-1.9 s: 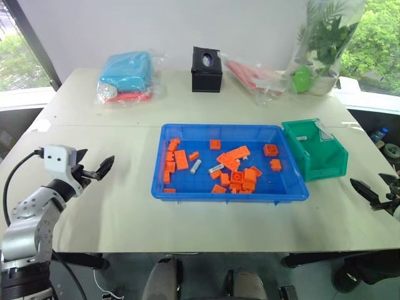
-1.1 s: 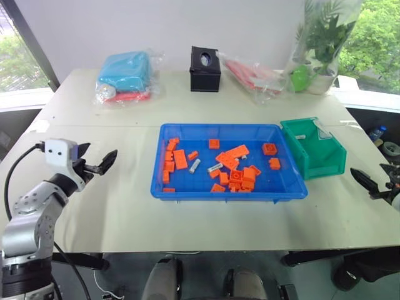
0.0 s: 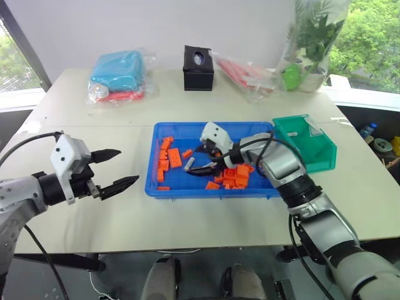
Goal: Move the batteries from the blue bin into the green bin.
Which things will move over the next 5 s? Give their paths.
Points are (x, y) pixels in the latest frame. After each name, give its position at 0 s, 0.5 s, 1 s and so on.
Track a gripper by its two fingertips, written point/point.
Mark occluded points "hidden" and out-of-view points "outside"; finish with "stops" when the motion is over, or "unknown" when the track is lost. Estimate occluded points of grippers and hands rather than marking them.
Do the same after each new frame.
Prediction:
grey battery: (189, 164) (184, 164) (183, 164) (233, 132) (281, 119) hidden (291, 138) hidden hidden hidden hidden
grey battery: (209, 166) (204, 165) hidden hidden (204, 165) (202, 164) (202, 165) (201, 164) (198, 164) (198, 164) (194, 167)
long orange brick: (222, 159) hidden hidden hidden (216, 158) (213, 158) (214, 157) (213, 157) (209, 157) hidden (208, 156)
small orange brick: (209, 172) (205, 171) (204, 171) (205, 171) (204, 171) (202, 170) (202, 170) (201, 170) (198, 170) (194, 172) (194, 176)
left gripper: (122, 152)/(139, 176) (126, 146)/(143, 172) (129, 143)/(146, 168) (132, 143)/(149, 167) (138, 139)/(154, 163) (141, 137)/(158, 161) (145, 135)/(161, 160) (146, 133)/(163, 158) (140, 135)/(159, 159) (137, 136)/(156, 161) (141, 137)/(159, 162)
right gripper: (194, 150)/(185, 171) (190, 156)/(181, 176) (186, 159)/(177, 174) (235, 128)/(226, 136) (282, 114)/(269, 119) (269, 110)/(251, 122) (221, 147)/(206, 162) (200, 142)/(200, 166) (201, 150)/(204, 168) (199, 161)/(202, 172) (192, 164)/(191, 170)

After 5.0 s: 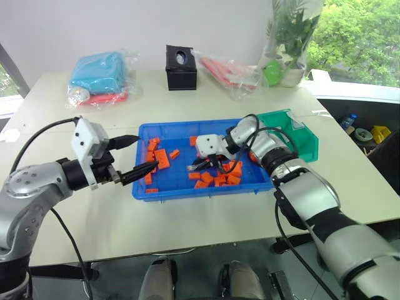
grey battery: (194, 167) (270, 122) (287, 138) hidden (291, 148) (289, 148) (290, 148) (292, 149) (287, 146) hidden hidden
grey battery: hidden (224, 160) (218, 159) (220, 160) (220, 161) (219, 161) (212, 164) (252, 122) (274, 139) hidden hidden
long orange brick: (208, 156) (213, 157) (209, 157) (211, 157) (211, 157) (209, 157) (179, 169) stops
long orange brick: hidden (224, 148) (218, 147) stops
left gripper: (141, 137)/(159, 162) (155, 147)/(169, 173) (160, 145)/(174, 172) (160, 144)/(175, 171) (159, 142)/(174, 169) (157, 139)/(173, 165) (156, 135)/(172, 162) (157, 134)/(173, 161) stops
right gripper: (192, 164)/(191, 170) (267, 120)/(265, 124) (289, 114)/(277, 121) (249, 136)/(232, 145) (224, 151)/(211, 166) (216, 154)/(206, 169) (213, 161)/(210, 166) (251, 119)/(247, 121) (265, 117)/(253, 124) (242, 132)/(229, 144) (230, 142)/(219, 155)

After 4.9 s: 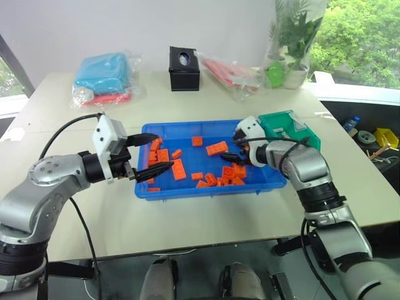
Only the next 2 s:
grey battery: (224, 149) (225, 151) (250, 148) (275, 145) (287, 142)
right gripper: (231, 141)/(219, 155) (225, 146)/(217, 157) (257, 134)/(245, 145) (289, 122)/(274, 132) (311, 113)/(296, 127)

